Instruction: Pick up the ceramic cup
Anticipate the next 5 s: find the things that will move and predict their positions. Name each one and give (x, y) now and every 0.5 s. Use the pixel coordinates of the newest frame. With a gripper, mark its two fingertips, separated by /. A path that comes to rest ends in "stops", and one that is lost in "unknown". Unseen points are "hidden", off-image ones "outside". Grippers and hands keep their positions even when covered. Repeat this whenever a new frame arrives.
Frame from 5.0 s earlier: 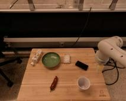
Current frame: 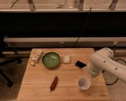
white ceramic cup: (84, 84) (84, 84) (84, 84) (84, 84) (84, 84) (83, 83) (83, 83) (82, 83) (82, 82) (83, 80) (83, 79)
robot's right gripper: (93, 84)/(83, 70) (92, 84)/(82, 71) (93, 87)/(82, 73) (90, 87)/(79, 73) (87, 85)/(77, 71) (84, 85)/(74, 72) (83, 86)/(73, 73) (80, 83)/(75, 78) (78, 79)/(77, 78) (78, 77)/(77, 76) (78, 75)/(78, 75)

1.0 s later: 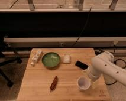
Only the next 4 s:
white ceramic cup: (84, 84) (84, 84) (84, 84) (83, 83) (83, 83) (82, 83) (82, 82) (83, 80) (83, 79)
robot's right gripper: (93, 87)/(82, 73) (90, 87)/(79, 73) (87, 85)/(77, 71) (84, 85)/(74, 72) (83, 86)/(73, 73) (80, 83)/(75, 78) (78, 79)/(77, 78) (78, 77)/(77, 76) (78, 75)/(78, 75)

